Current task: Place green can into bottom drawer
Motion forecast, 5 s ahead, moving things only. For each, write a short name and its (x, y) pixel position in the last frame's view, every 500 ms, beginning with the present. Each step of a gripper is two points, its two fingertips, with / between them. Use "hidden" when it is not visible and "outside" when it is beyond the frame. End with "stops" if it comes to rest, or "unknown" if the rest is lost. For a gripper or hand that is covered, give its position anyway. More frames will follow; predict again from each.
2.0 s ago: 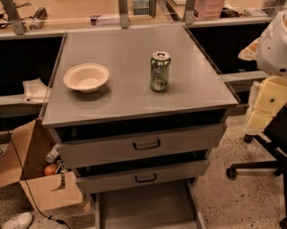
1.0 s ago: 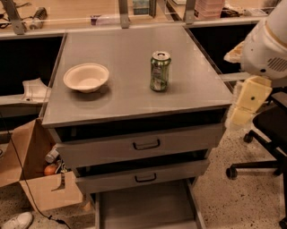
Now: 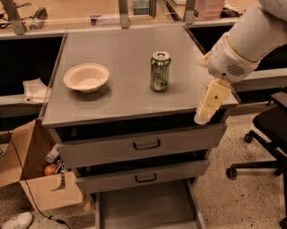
robot gripper: (200, 120)/(200, 64) (187, 107)/(188, 55) (181, 97)/(183, 47) (182, 90)/(185, 42) (183, 84)/(187, 38) (177, 89)/(182, 47) (174, 89)/(179, 47) (170, 86)/(175, 45) (167, 88)/(173, 47) (164, 89)/(170, 51) (160, 88)/(167, 56)

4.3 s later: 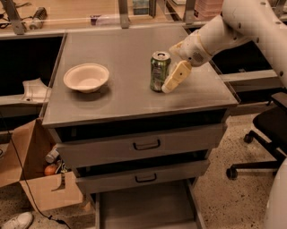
green soda can: (160, 72) (159, 72) (159, 73) (158, 73) (158, 73) (158, 71) (162, 66) (176, 68) (182, 70) (190, 77) (199, 86)
robot gripper: (165, 89)/(170, 50) (161, 89)/(168, 55) (157, 88)/(165, 59) (154, 87)/(163, 63) (155, 85)/(161, 66) (155, 82)/(161, 65) (159, 77)/(165, 60) (172, 80)/(179, 61) (177, 83)/(186, 64) (185, 91)/(194, 70) (191, 102)/(203, 79)

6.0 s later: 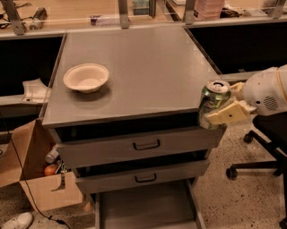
green soda can: (214, 104) (214, 115) (214, 126) (212, 135) (210, 144) (207, 148) (207, 152) (203, 160) (192, 176) (186, 185) (180, 195)
robot gripper: (206, 119)/(218, 96) (205, 130)/(218, 106) (205, 140)/(218, 117) (203, 150)/(216, 126) (202, 160)/(214, 136) (198, 161)/(211, 140) (197, 164)/(209, 145) (193, 172)/(206, 153) (183, 188)/(196, 169) (177, 197)/(189, 179) (171, 207)/(183, 188)

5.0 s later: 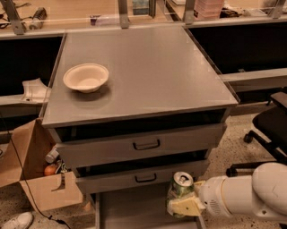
green soda can: (180, 195) (173, 202) (171, 204) (168, 202) (166, 196) (162, 202) (160, 206) (158, 209) (151, 215) stops
robot gripper: (171, 207)/(183, 188) (164, 213)/(176, 196) (163, 216)/(174, 199) (159, 212)/(171, 197) (157, 205)/(168, 192) (153, 211)/(164, 199) (151, 214)/(162, 203) (149, 217)/(160, 206) (142, 221)/(152, 212) stops

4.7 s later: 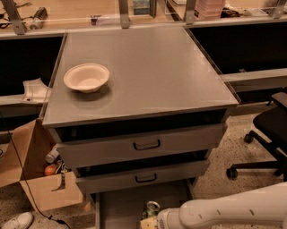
green soda can: (150, 217) (150, 216) (150, 215) (150, 213) (152, 210) (154, 209) (154, 212) (156, 212) (158, 212) (161, 211) (163, 212)
robot gripper: (142, 224)/(152, 214) (141, 222)/(152, 213) (141, 220)/(152, 212) (141, 216)/(152, 210) (143, 212)/(153, 207) (145, 210)/(155, 206) (144, 213)/(155, 209) (147, 213)/(158, 210) (150, 211)/(160, 209) (152, 211)/(162, 209) (155, 211)/(165, 210)

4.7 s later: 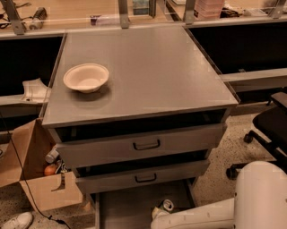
green soda can: (162, 212) (164, 212) (163, 213) (161, 214) (160, 213) (159, 212) (157, 213) (155, 214) (154, 217) (153, 218) (151, 218)
robot gripper: (154, 211)/(164, 210) (155, 211)/(165, 210) (154, 213)/(164, 211) (152, 214)/(162, 212) (151, 214)/(161, 210) (150, 213)/(160, 209) (149, 214)/(158, 210) (148, 215)/(157, 211) (147, 217)/(155, 214) (146, 219)/(154, 215) (144, 219)/(153, 215)

